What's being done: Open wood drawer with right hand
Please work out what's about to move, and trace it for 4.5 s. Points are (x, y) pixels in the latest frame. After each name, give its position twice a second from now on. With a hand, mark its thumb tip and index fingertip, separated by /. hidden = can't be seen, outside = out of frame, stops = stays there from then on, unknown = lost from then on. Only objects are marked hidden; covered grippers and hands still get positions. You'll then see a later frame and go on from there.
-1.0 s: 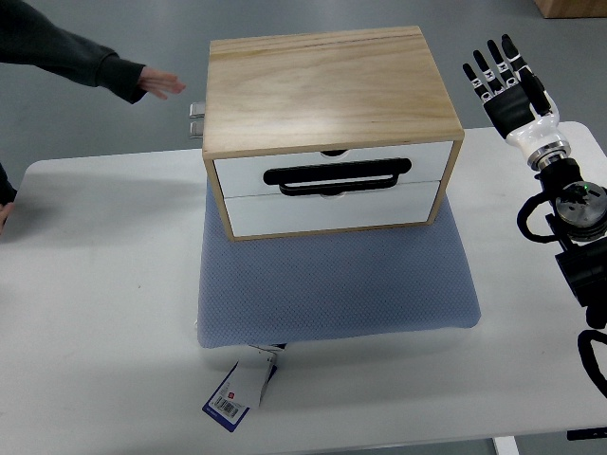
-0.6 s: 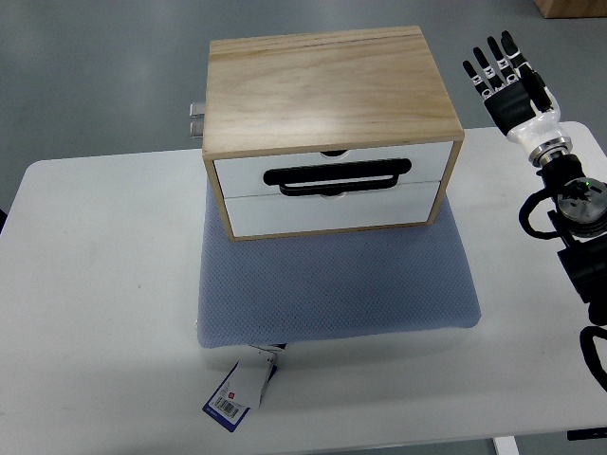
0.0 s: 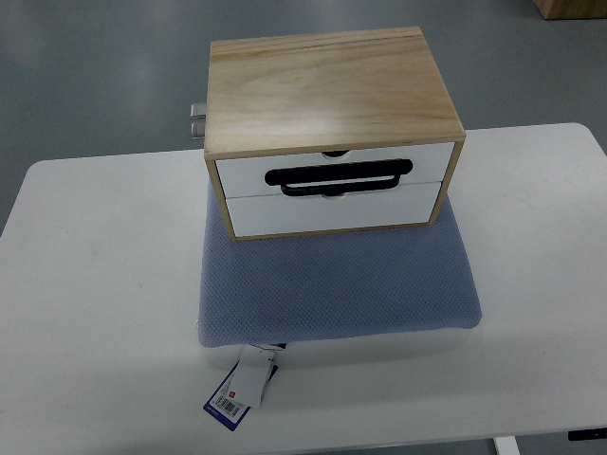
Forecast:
white-fronted wooden drawer with black handle: (332, 159) (332, 159) (332, 159) (332, 159) (333, 164) (334, 178) (335, 197) (342, 216) (347, 224) (347, 224)
right robot hand: outside (306, 133)/(252, 52) (251, 225)/(221, 154) (303, 229)/(273, 166) (336, 243)/(302, 185) (357, 267)/(312, 217) (357, 300)/(302, 256) (376, 331)/(309, 288) (391, 335)/(319, 289) (349, 162)/(289, 113)

